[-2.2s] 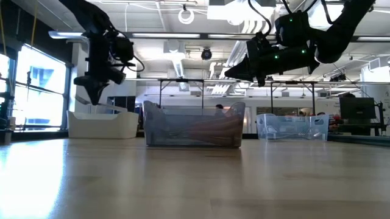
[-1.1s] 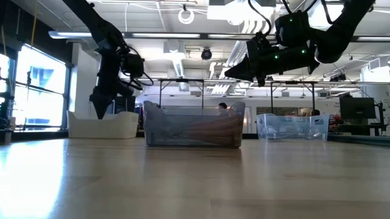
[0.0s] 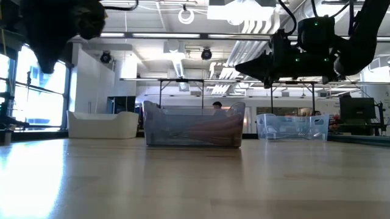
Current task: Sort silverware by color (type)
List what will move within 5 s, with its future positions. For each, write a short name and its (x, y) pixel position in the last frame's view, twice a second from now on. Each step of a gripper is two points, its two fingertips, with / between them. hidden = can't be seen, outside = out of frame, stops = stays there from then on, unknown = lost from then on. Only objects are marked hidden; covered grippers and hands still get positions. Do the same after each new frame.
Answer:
metal fork: hidden hidden hidden hidden hidden hidden hidden (76, 146) (189, 117) (242, 134) (264, 144)
gray translucent bin with pink utensils: (194, 126) (194, 126) (194, 126) (194, 126) (194, 126) (194, 126) (194, 126) (194, 126) (205, 125) (207, 125) (210, 125)
robot's left gripper: (49, 74)/(50, 73) outside outside outside outside outside outside (87, 149)/(87, 149) (188, 118)/(188, 118) (246, 135)/(246, 135) (256, 140)/(259, 138)
robot's right gripper: (235, 68)/(235, 68) (234, 69)/(234, 69) (234, 65)/(234, 65) (234, 64)/(234, 64) (234, 64)/(234, 64) (234, 65)/(234, 65) (234, 65)/(234, 65) (240, 50)/(240, 50) (258, 38)/(258, 38) (271, 40)/(271, 40) (283, 50)/(283, 50)

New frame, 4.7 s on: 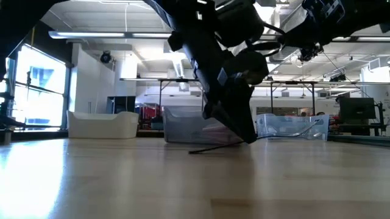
metal fork: (257, 138) (268, 148) (268, 148) (268, 148) (268, 148) (269, 143) (273, 119) (277, 94) (281, 111) (285, 122) (287, 124)
robot's left gripper: (254, 142)/(254, 142) (256, 118)/(261, 114) (207, 76)/(208, 76) (165, 89)/(165, 89) (154, 100)/(154, 100) (150, 105)/(150, 105) (148, 104)/(148, 104) (147, 104)/(147, 104) (145, 104)/(145, 104) (145, 104)/(145, 104) (159, 85)/(159, 85)
robot's right gripper: (276, 42)/(276, 42) (288, 51)/(288, 51) (285, 83)/(285, 83) (288, 114)/(283, 117) (277, 153)/(273, 151) (284, 150)/(284, 150) (288, 84)/(288, 84) (279, 93)/(279, 93) (288, 112)/(288, 112) (289, 124)/(289, 124) (277, 110)/(275, 108)

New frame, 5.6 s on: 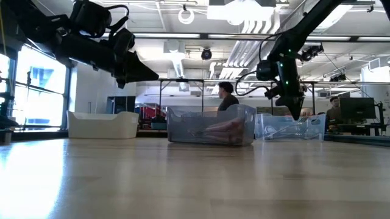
metal fork: (289, 127) (286, 127) (284, 127) (283, 127) (281, 128) (280, 126) (279, 121) (276, 112) (277, 109) (273, 109) (271, 116)
light blue translucent bin: (289, 128) (286, 127) (283, 127) (282, 127) (279, 127) (276, 126) (274, 126) (270, 126) (268, 127) stops
robot's right gripper: (296, 119)/(296, 119) (291, 126)/(291, 126) (286, 124)/(284, 122) (282, 134)/(278, 132) (281, 132)/(281, 132) (278, 126)/(278, 126) (279, 125)/(279, 125) (267, 113)/(267, 113) (279, 116)/(279, 116) (268, 114)/(268, 114) (260, 120)/(260, 120)

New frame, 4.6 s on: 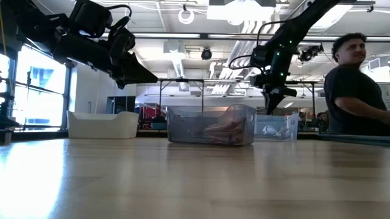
metal fork: (272, 109) (271, 118) (274, 124) (276, 128) (277, 133) (277, 133) (278, 133) (278, 133) (281, 133) (285, 134) (286, 134)
light blue translucent bin: (267, 127) (266, 126) (270, 127) (274, 127) (274, 127) (274, 127) (275, 127) (275, 127) (278, 127) (283, 127) (285, 127)
robot's right gripper: (267, 114)/(267, 114) (260, 122)/(260, 122) (264, 125)/(264, 125) (269, 123)/(269, 123) (270, 119)/(270, 119) (276, 120)/(276, 120) (275, 127)/(275, 127) (274, 122)/(273, 121) (296, 122)/(296, 122) (302, 119)/(302, 119) (253, 100)/(253, 100)

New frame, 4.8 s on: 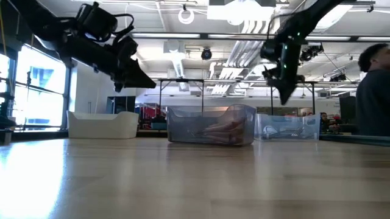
gray translucent bin with pink utensils: (211, 125) (211, 125) (211, 125) (207, 126) (205, 126) (205, 126) (205, 126) (204, 126) (199, 126) stops
robot's left gripper: (157, 86)/(157, 86) (161, 84)/(161, 84) (161, 86)/(161, 86) (161, 86)/(161, 86) (161, 86)/(161, 86) (162, 84)/(162, 84) (139, 112)/(139, 112) (144, 108)/(144, 108) (137, 106)/(137, 106) (126, 100)/(126, 100) (132, 99)/(132, 99)
robot's right gripper: (285, 106)/(285, 106) (225, 100)/(225, 100) (203, 117)/(203, 117) (189, 114)/(189, 114) (184, 76)/(184, 76) (252, 87)/(252, 87) (261, 120)/(261, 120) (242, 116)/(242, 116) (236, 93)/(236, 93) (257, 79)/(257, 79) (255, 101)/(255, 101)

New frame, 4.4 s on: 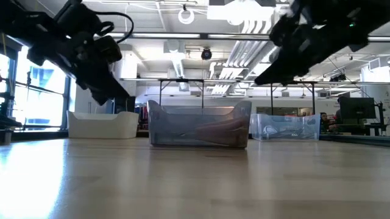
robot's left gripper: (130, 97)/(130, 97) (131, 99)/(131, 99) (135, 99)/(135, 99) (144, 70)/(144, 70) (148, 60)/(148, 60) (131, 67)/(131, 67) (119, 64)/(119, 64) (108, 61)/(108, 61) (109, 66)/(109, 66) (109, 70)/(109, 70) (109, 70)/(109, 70)
robot's right gripper: (252, 84)/(252, 84) (258, 98)/(258, 98) (247, 105)/(247, 105) (262, 79)/(262, 79) (283, 84)/(283, 84) (285, 73)/(285, 73) (292, 67)/(292, 67) stops

